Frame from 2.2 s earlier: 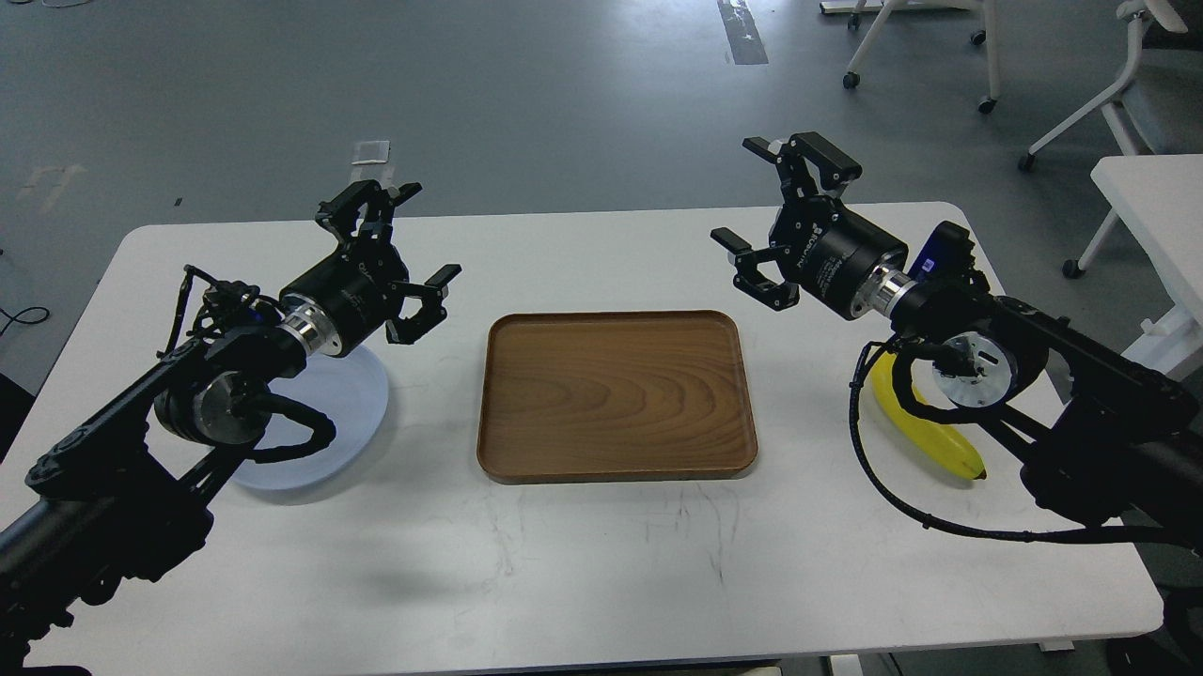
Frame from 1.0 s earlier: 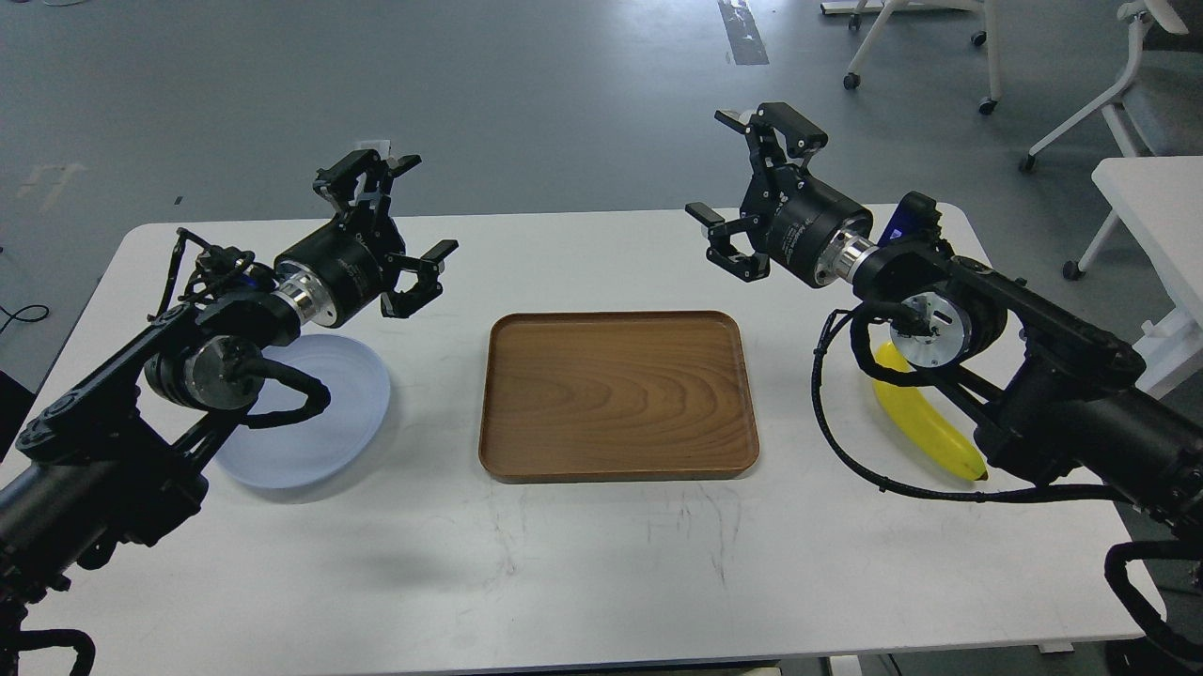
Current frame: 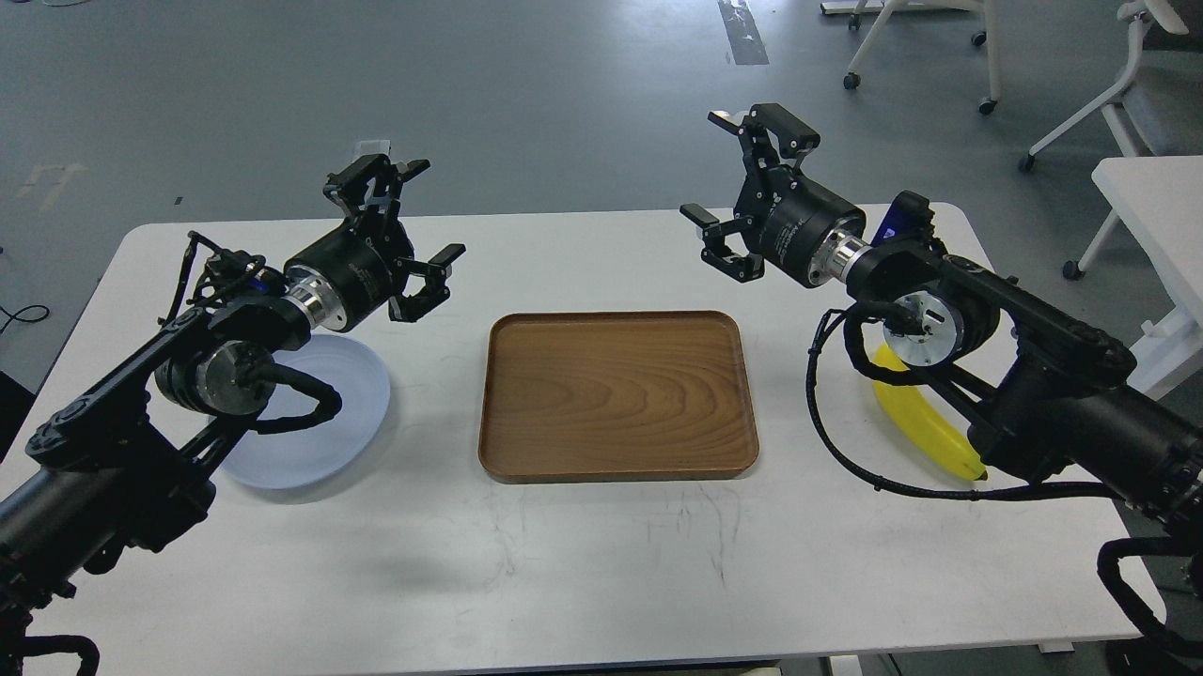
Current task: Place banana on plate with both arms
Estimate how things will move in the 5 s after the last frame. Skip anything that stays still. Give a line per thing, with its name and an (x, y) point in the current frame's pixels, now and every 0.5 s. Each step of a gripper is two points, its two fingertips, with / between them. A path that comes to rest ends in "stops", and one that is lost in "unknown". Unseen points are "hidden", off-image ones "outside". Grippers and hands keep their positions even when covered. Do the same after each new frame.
light blue plate: (299, 411) (299, 411) (299, 411) (299, 411) (299, 411) (299, 411) (297, 411) (341, 397) (433, 368) (563, 349) (620, 356)
robot's left gripper: (418, 155)/(456, 232) (328, 132)/(338, 188) (261, 223)/(225, 244) (219, 344)/(162, 348) (242, 373)/(189, 375) (238, 387)/(194, 389) (232, 412)/(232, 412) (228, 385)/(228, 385) (389, 308)/(389, 308) (521, 303)/(521, 303) (555, 315)/(555, 315)
robot's right gripper: (714, 118)/(686, 203) (733, 132)/(703, 214) (799, 118)/(766, 200) (809, 112)/(774, 194) (812, 111)/(777, 194) (814, 111)/(779, 194) (814, 113)/(780, 195) (819, 112)/(784, 194) (831, 94)/(793, 178) (885, 73)/(842, 158) (919, 59)/(873, 146)

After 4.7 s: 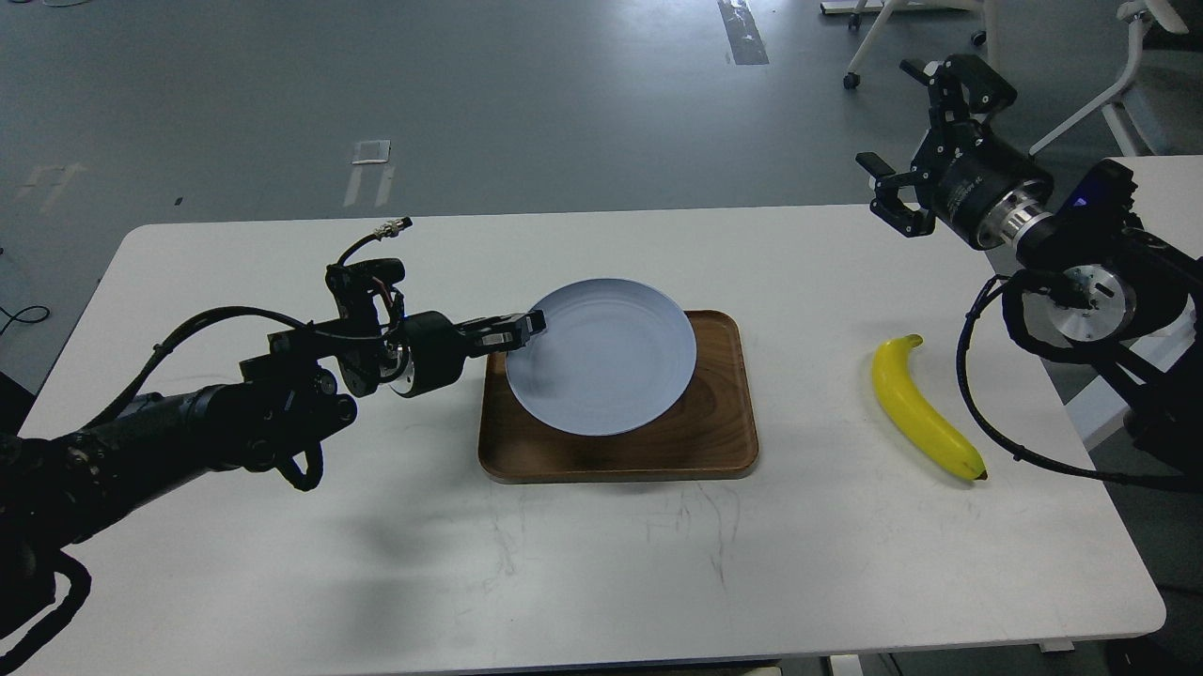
light blue plate: (601, 357) (637, 355) (626, 363) (615, 371) (612, 383) stops
robot's left gripper: (543, 315)/(543, 315) (575, 315)/(575, 315) (576, 336)/(576, 336) (554, 330)/(554, 330) (574, 334)/(530, 337) (552, 285)/(504, 300) (469, 39)/(459, 111) outside/(414, 45) (421, 52)/(472, 136) (422, 65)/(474, 148) (415, 42)/(472, 129)
robot's right gripper: (911, 63)/(867, 149) (927, 52)/(879, 139) (948, 33)/(896, 122) (949, 29)/(896, 119) (950, 28)/(896, 118) (956, 27)/(903, 117) (956, 17)/(912, 110) (846, 148)/(887, 184) (906, 257)/(973, 238) (898, 373)/(960, 361) (893, 398)/(941, 390)

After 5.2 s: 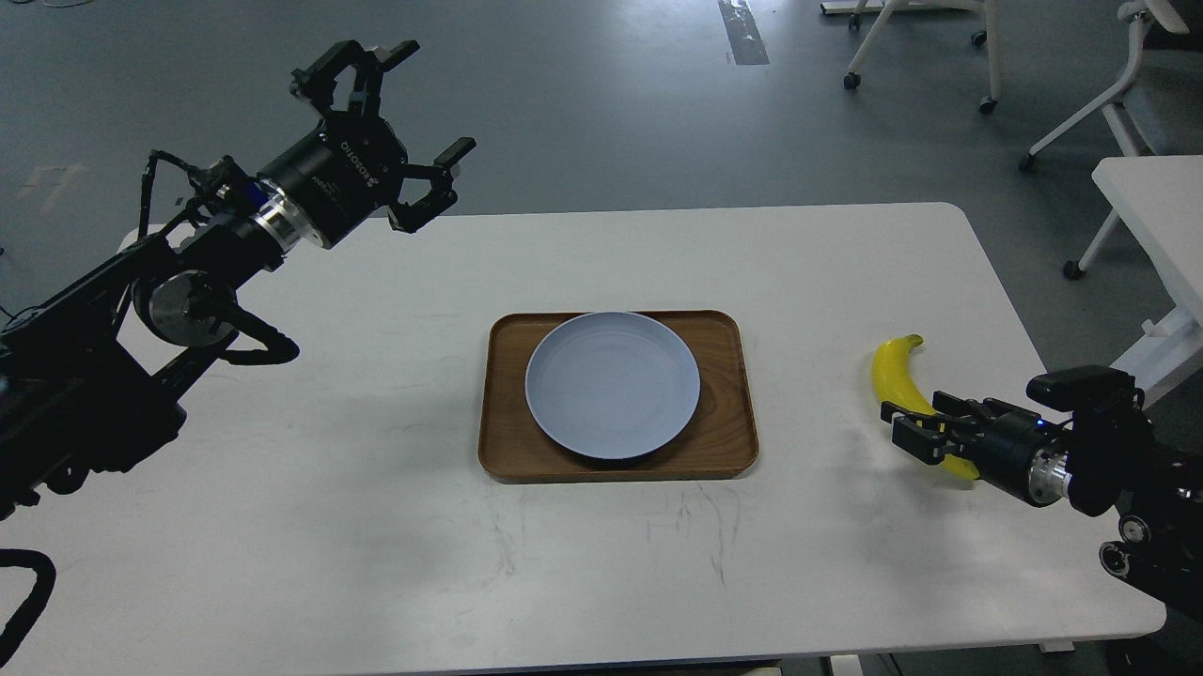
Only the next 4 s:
yellow banana: (923, 413) (868, 381) (793, 337) (716, 309) (629, 345) (613, 374) (632, 368) (625, 370) (620, 376)
robot's left gripper: (406, 37)/(464, 125) (404, 69)/(458, 153) (387, 88)/(436, 168) (367, 86)/(417, 165) (355, 99)/(405, 177) (356, 124)/(401, 200) stops
robot's right gripper: (885, 411)/(932, 403) (902, 412)/(907, 411) (862, 323)/(867, 322) (687, 329)/(690, 324) (606, 356)/(611, 349) (605, 394)/(611, 386) (619, 385)/(625, 376) (609, 407)/(645, 359) (613, 329)/(655, 281)

